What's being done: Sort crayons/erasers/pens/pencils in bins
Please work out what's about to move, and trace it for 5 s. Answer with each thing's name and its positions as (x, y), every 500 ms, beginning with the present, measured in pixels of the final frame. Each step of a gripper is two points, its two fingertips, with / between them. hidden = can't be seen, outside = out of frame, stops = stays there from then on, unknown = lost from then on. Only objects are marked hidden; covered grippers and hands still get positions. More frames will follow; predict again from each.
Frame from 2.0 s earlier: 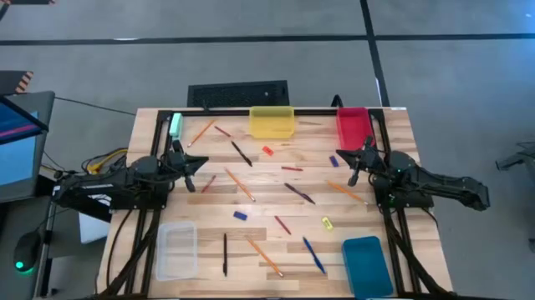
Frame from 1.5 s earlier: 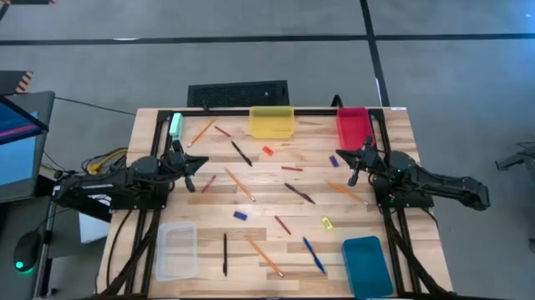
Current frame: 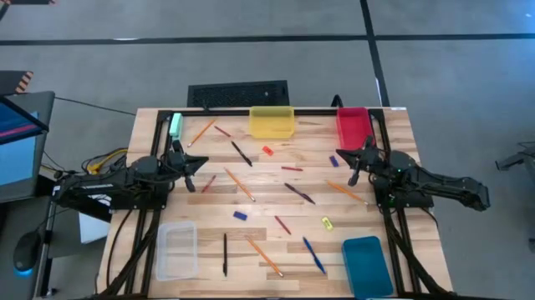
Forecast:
robot's right gripper: (336, 152)/(336, 151) (341, 153)/(341, 153) (330, 150)/(330, 150) (316, 150)/(316, 150) (302, 176)/(302, 176) (298, 193)/(298, 192) (294, 197)/(298, 193) (297, 192)/(301, 186) (295, 191)/(299, 186) (293, 195)/(297, 189) (294, 195)/(297, 191)

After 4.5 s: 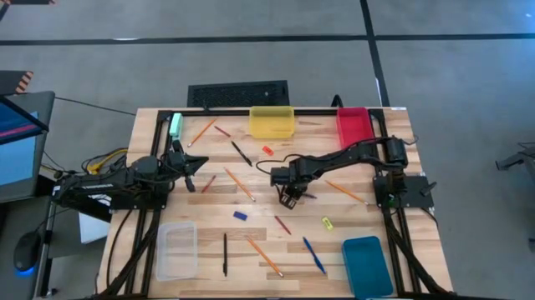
dark purple pen: (300, 193) (300, 192) (300, 190) (305, 182) (330, 150) (349, 127) (350, 131) stops
robot's right gripper: (293, 195)/(297, 189) (294, 195)/(297, 191) (295, 194)/(295, 192) (295, 181)/(295, 180) (335, 130)/(336, 129) (346, 123)/(347, 122) (348, 128)/(349, 128) (346, 127)/(350, 126) (329, 114)/(329, 114) (305, 136)/(305, 136) (296, 147)/(296, 147)

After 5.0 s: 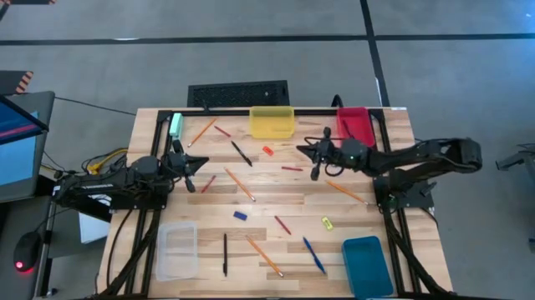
robot's left gripper: (209, 159)/(209, 159) (209, 159)/(209, 159) (211, 154)/(211, 154) (214, 180)/(214, 180) (205, 215)/(205, 215) (192, 230)/(192, 230) (196, 227)/(196, 227) (223, 215)/(223, 215) (241, 208)/(241, 208) (241, 208)/(239, 215) (243, 211)/(240, 219)
robot's right gripper: (296, 147)/(296, 147) (284, 147)/(284, 146) (280, 148)/(280, 148) (278, 163)/(278, 163) (278, 167)/(278, 167) (277, 166)/(277, 166) (277, 173)/(277, 173) (280, 182)/(280, 182) (292, 180)/(292, 180) stops

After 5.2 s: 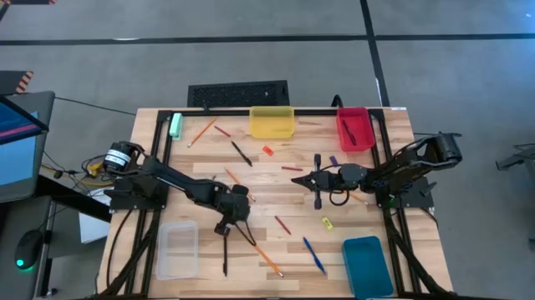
robot's left gripper: (241, 215)/(239, 219) (237, 214)/(236, 216) (232, 220)/(231, 223) (209, 238)/(208, 240) (184, 245)/(184, 248) (183, 237)/(183, 240) (189, 242)/(189, 244) (194, 243)/(194, 246) (195, 242)/(195, 245) (188, 238)/(188, 246) (201, 233)/(201, 235)

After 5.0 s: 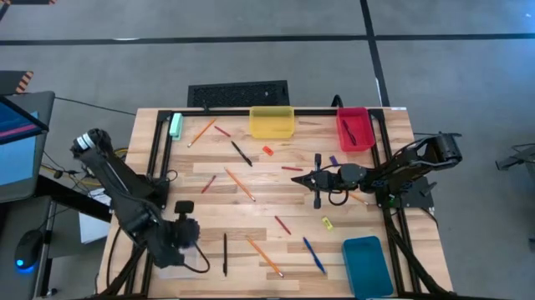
robot's left gripper: (201, 233)/(201, 235) (223, 220)/(222, 220) (239, 202)/(239, 202) (237, 197)/(237, 197) (236, 191)/(236, 191) stops
robot's right gripper: (291, 180)/(291, 180) (291, 180)/(291, 179) (293, 173)/(293, 172) (291, 172)/(291, 171) (295, 170)/(297, 163) (295, 171)/(297, 165) (297, 171)/(298, 168) (298, 172)/(299, 169) (297, 171)/(297, 169) (298, 174)/(299, 173) (313, 188)/(314, 186)

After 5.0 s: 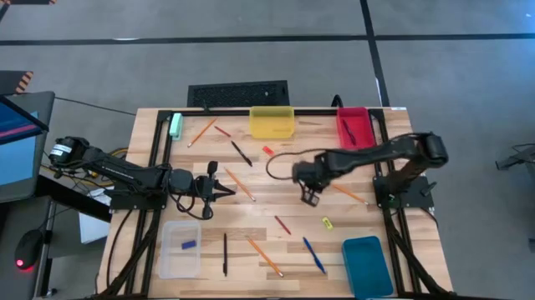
robot's left gripper: (236, 193)/(236, 193) (236, 193)/(236, 193) (236, 193)/(236, 194) (235, 192)/(235, 192) (235, 192)/(235, 193) (235, 188)/(235, 188) (233, 173)/(233, 173) (237, 183)/(237, 184) (247, 191)/(247, 193) (250, 188)/(246, 195) (246, 193)/(245, 195)
robot's right gripper: (313, 188)/(314, 186) (346, 238)/(348, 236) (369, 268)/(370, 267) (358, 264)/(359, 261) (363, 270)/(365, 265) (324, 250)/(324, 250) (285, 213)/(285, 213) (282, 194)/(282, 194) (276, 190)/(276, 190) stops

